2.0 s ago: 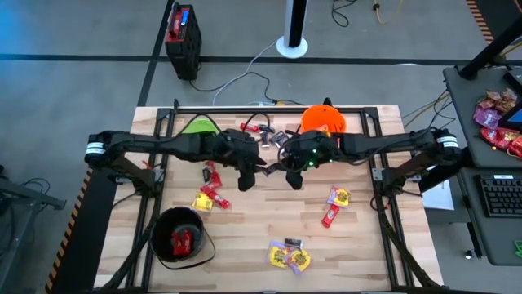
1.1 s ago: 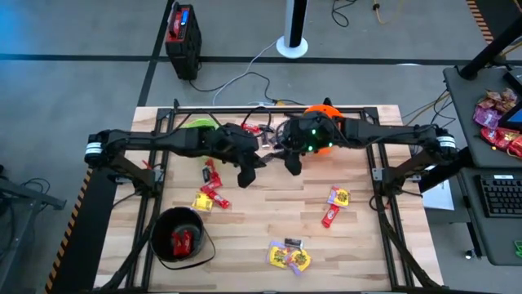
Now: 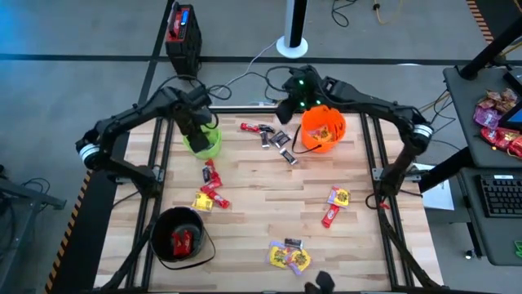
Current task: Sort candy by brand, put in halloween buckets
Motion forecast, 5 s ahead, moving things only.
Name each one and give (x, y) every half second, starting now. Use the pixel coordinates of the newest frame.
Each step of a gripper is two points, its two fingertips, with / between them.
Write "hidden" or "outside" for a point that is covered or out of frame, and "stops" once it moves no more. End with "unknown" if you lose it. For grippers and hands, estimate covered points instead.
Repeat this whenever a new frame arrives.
red candy bar: (250, 127) (250, 127) (250, 127) (250, 127) (250, 128) (249, 130) (249, 133) (246, 138) (231, 151) (216, 163) (205, 173)
robot's left gripper: (198, 139)/(198, 140) (199, 137)/(200, 138) (200, 136)/(202, 138) (201, 124)/(204, 129) (198, 98)/(202, 103) (198, 94)/(202, 99) (220, 129)/(222, 134) (242, 134)/(242, 140) (246, 142)/(246, 149) (244, 147)/(244, 147) (187, 191)/(187, 192)
robot's right gripper: (273, 110)/(278, 105) (263, 101)/(268, 96) (262, 117)/(266, 111) (246, 130)/(248, 123) (250, 132)/(252, 125) (249, 134)/(249, 134) (249, 132)/(249, 132) (252, 141)/(251, 141) (251, 146)/(251, 146) stops

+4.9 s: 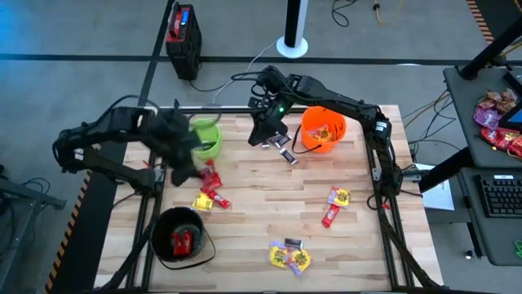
red candy bar: (205, 173) hidden (185, 243) (184, 240) stops
brown chocolate bar: hidden hidden hidden hidden (266, 128) (266, 128) (260, 122) (253, 118) (252, 123) (251, 128) (251, 130)
robot's left gripper: (200, 179)/(200, 179) (173, 221)/(174, 223) (172, 220)/(175, 226) (195, 150)/(198, 156) (179, 132)/(182, 137) (186, 136)/(189, 140) (195, 146)/(198, 151) (230, 139)/(230, 143) (236, 126)/(238, 132) (248, 124)/(250, 131) (253, 127)/(253, 128)
robot's right gripper: (253, 145)/(250, 143) (257, 147)/(256, 143) (259, 143)/(261, 139) (266, 131)/(269, 125) (271, 134)/(273, 129) (272, 133)/(273, 130) (265, 128)/(265, 128) (263, 127)/(263, 126) (263, 133)/(263, 133) (261, 138)/(261, 137) (261, 139)/(261, 138)

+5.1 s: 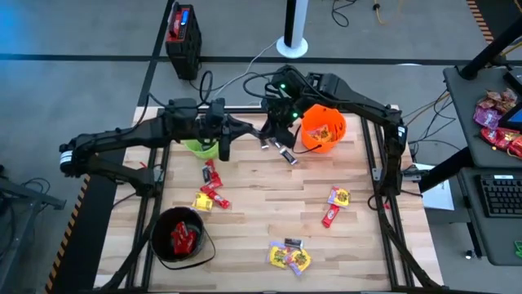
brown chocolate bar: (251, 130) (245, 130) hidden (200, 144) stops
brown chocolate bar: (263, 140) (263, 140) (263, 140) (263, 140) (263, 140) (263, 140) (263, 140) hidden (256, 127) (255, 132) (255, 132)
robot's left gripper: (252, 127)/(252, 127) (212, 120)/(212, 120) (199, 126)/(201, 128) (203, 122)/(206, 125) (192, 88)/(196, 91) (191, 87)/(195, 90) (203, 90)/(207, 93) (225, 114)/(226, 118) (242, 119)/(243, 124) (248, 123)/(249, 130) (256, 126)/(256, 129)
robot's right gripper: (261, 138)/(260, 136) (265, 128)/(266, 121) (265, 128)/(266, 121) (271, 117)/(276, 110) (262, 128)/(268, 122) (262, 141)/(268, 135) (261, 147)/(265, 142) (260, 134)/(261, 133) (256, 130)/(256, 129) (255, 135)/(255, 134) (254, 135)/(254, 134)

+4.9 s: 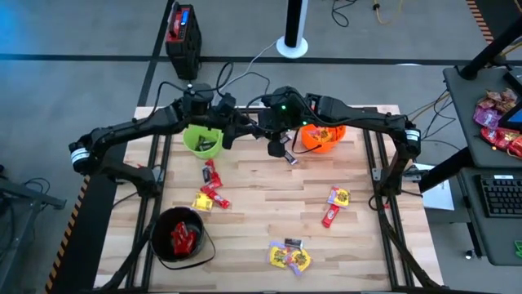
brown chocolate bar: (255, 132) (254, 131) hidden hidden (200, 146) stops
yellow and purple candy packet: (338, 197) (338, 197) (338, 197) (338, 197) (338, 197) (338, 197) (338, 197) (338, 197) (331, 191) (307, 163) (323, 133)
robot's left gripper: (257, 124)/(257, 129) (254, 125)/(254, 125) (205, 126)/(205, 126) (199, 132)/(201, 134) (213, 122)/(217, 125) (229, 108)/(232, 111) (231, 109)/(234, 113) (231, 109)/(234, 113) (231, 110)/(234, 114) (243, 132)/(244, 136) (236, 139)/(237, 143)
robot's right gripper: (254, 135)/(254, 133) (255, 135)/(255, 131) (258, 131)/(260, 121) (261, 134)/(264, 125) (287, 155)/(291, 148) (314, 176)/(318, 169) (334, 187)/(342, 182) (342, 193)/(350, 189) (338, 192)/(339, 191) (303, 153)/(304, 153) (330, 116)/(331, 115)

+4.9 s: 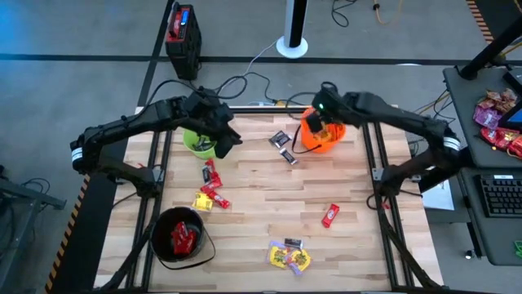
red candy bar: (330, 216) (330, 216) (330, 216) (330, 216) (326, 210) (322, 205) (321, 204) (316, 198) (295, 179) (283, 169) (282, 169)
robot's left gripper: (240, 138)/(241, 142) (233, 139)/(235, 143) (233, 132)/(235, 136) (235, 117)/(237, 122) (235, 116)/(237, 122) (236, 115)/(238, 121) (239, 111)/(241, 117) (242, 123)/(244, 128) (253, 149)/(252, 154) (270, 153)/(269, 160) (279, 152)/(276, 163)
robot's right gripper: (324, 113)/(325, 113) (322, 119)/(328, 116) (324, 165)/(331, 162) (328, 208)/(339, 207) (327, 215)/(336, 214) (318, 201)/(326, 200) (316, 206)/(325, 205) (315, 202)/(316, 201) (297, 182)/(298, 181) (283, 177)/(284, 177) (282, 173)/(281, 172)

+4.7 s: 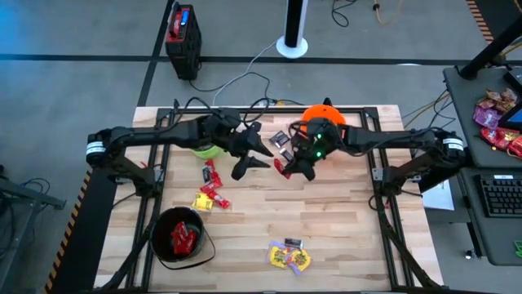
red candy bar: (282, 169) (281, 169) (280, 168) (267, 170) (239, 182) (196, 222) (187, 234) (186, 223) (190, 225) stops
robot's left gripper: (273, 157)/(270, 166) (280, 157)/(277, 166) (278, 162)/(278, 163) (270, 161)/(270, 161) (232, 179)/(232, 179) (190, 218)/(190, 218) (179, 220)/(179, 220) (180, 205)/(181, 207) (184, 201)/(185, 207) (193, 195)/(195, 202) (194, 194)/(195, 200)
robot's right gripper: (282, 173)/(282, 172) (280, 176)/(279, 175) (279, 173)/(279, 172) (279, 166)/(279, 164) (280, 157)/(279, 154) (278, 155)/(278, 152) (271, 148)/(270, 143) (259, 167)/(261, 162) (237, 187)/(240, 181) (220, 202)/(222, 195) (221, 208)/(225, 199)

